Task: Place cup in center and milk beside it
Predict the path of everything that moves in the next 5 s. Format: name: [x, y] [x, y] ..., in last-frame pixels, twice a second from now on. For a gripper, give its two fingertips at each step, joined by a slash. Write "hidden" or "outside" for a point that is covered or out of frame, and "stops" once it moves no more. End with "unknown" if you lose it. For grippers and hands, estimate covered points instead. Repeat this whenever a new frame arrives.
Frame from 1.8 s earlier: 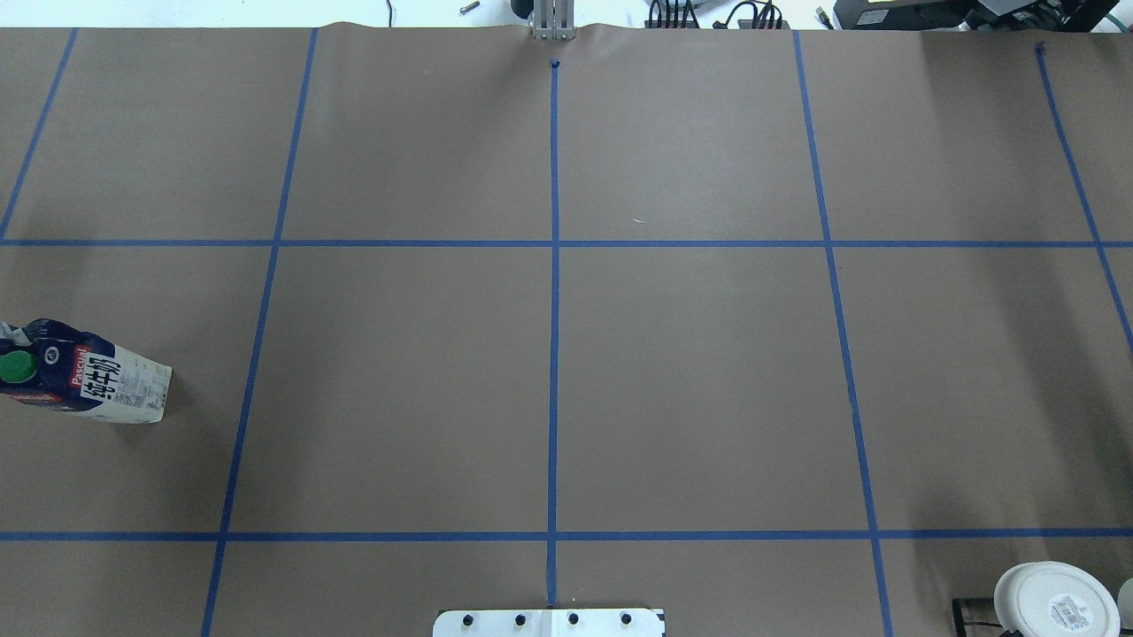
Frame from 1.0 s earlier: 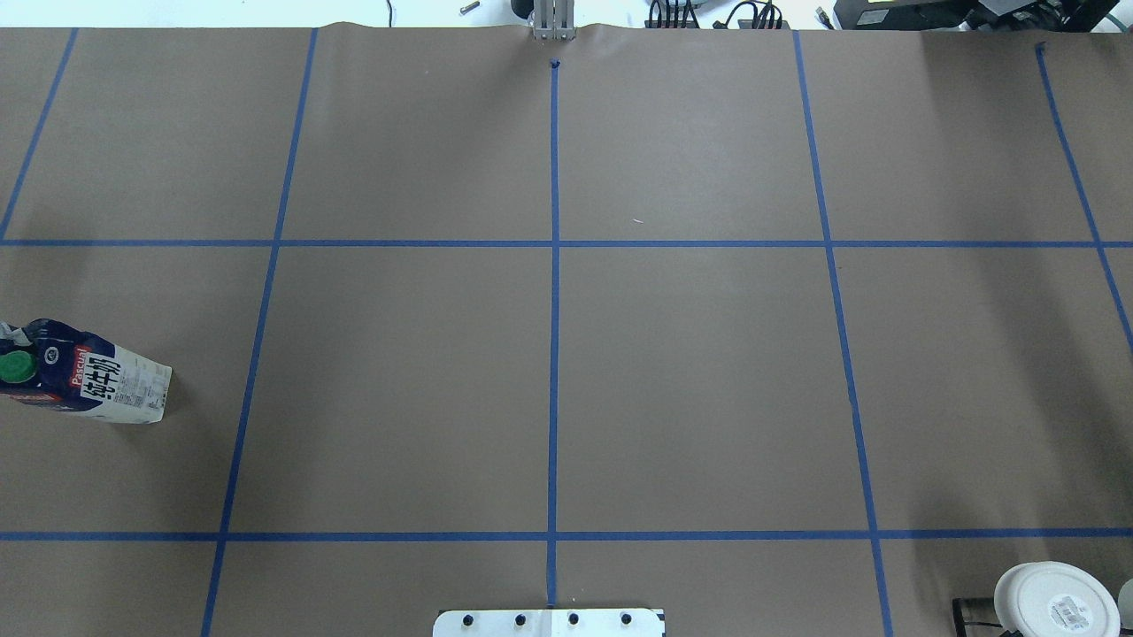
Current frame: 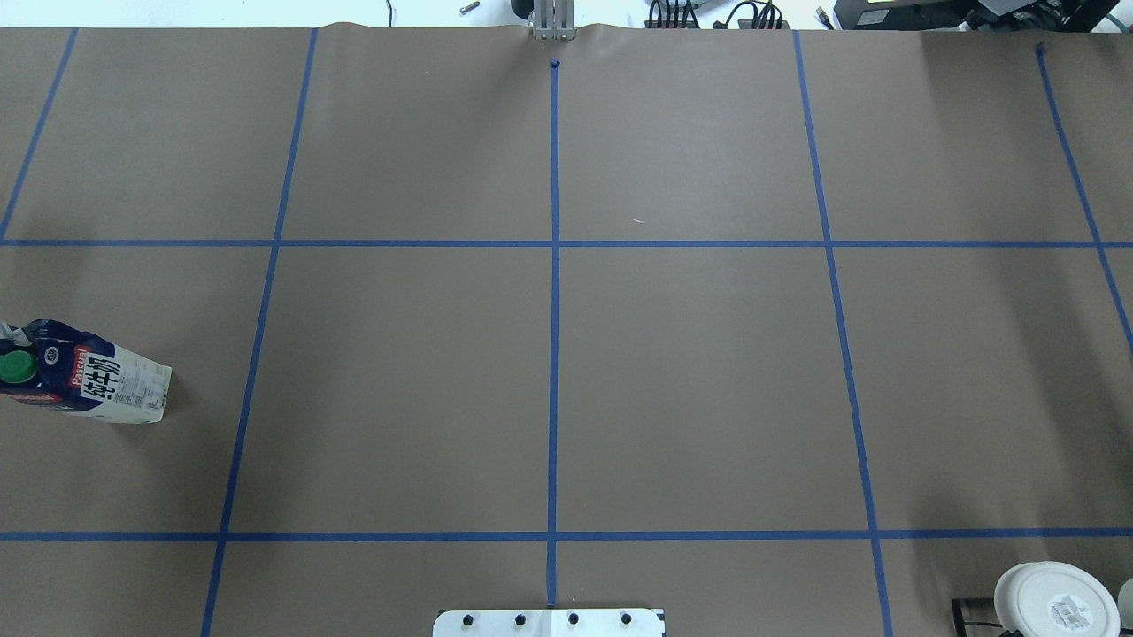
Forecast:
white mug: hidden hidden hidden hidden hidden hidden [918, 253] [615, 260] [573, 285] stops
robot's left gripper: outside outside outside outside outside outside outside outside outside outside outside/[20, 299]
robot's right gripper: outside outside outside outside outside outside [932, 240]/[935, 239] [644, 261]/[648, 261] [606, 281]/[609, 280] [598, 245]/[628, 236] [752, 201]/[815, 191]

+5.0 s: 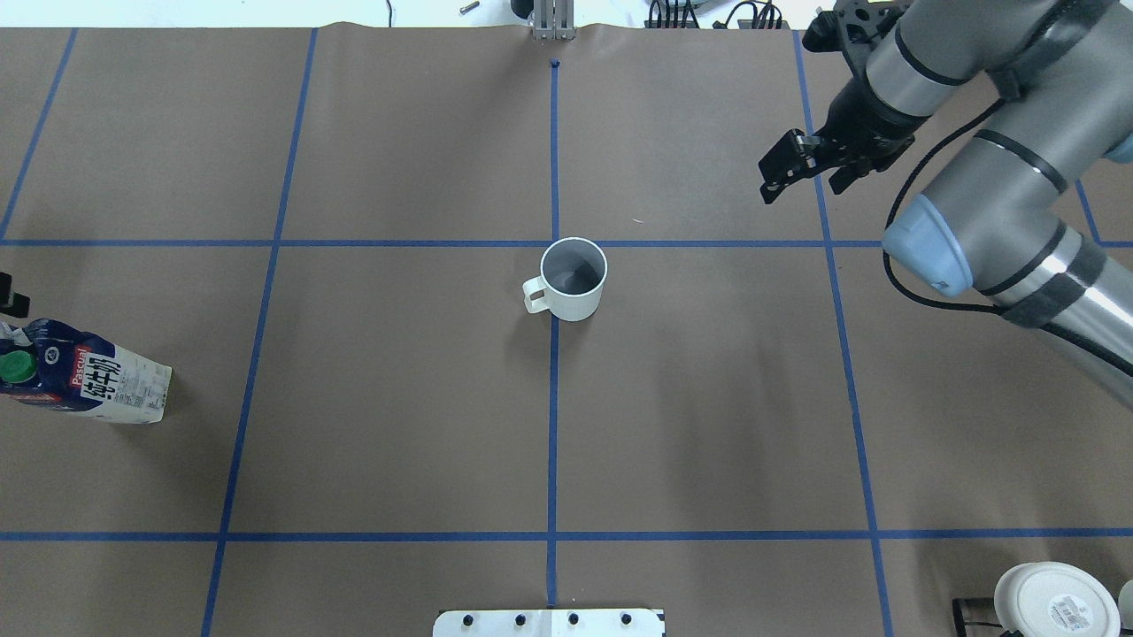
blue and white milk carton: [85, 373] [85, 373] [90, 371] [212, 300] [368, 241] [497, 232] [516, 232] stops
robot's left gripper: outside/[27, 305] outside/[82, 354] [28, 366]/[84, 366] [88, 331]/[129, 330] [330, 209]/[370, 205] [474, 202]/[510, 199] [496, 209]/[537, 206] [421, 173]/[500, 163] [149, 191]/[233, 195] outside outside
robot's right gripper: [762, 201]/[825, 192] [846, 221]/[910, 210] [878, 227]/[942, 217] [931, 224]/[997, 214] [1033, 236]/[1098, 217] [1047, 242]/[1111, 222] [1047, 242]/[1112, 223] [1047, 241]/[1112, 222] [1090, 235]/outside outside outside

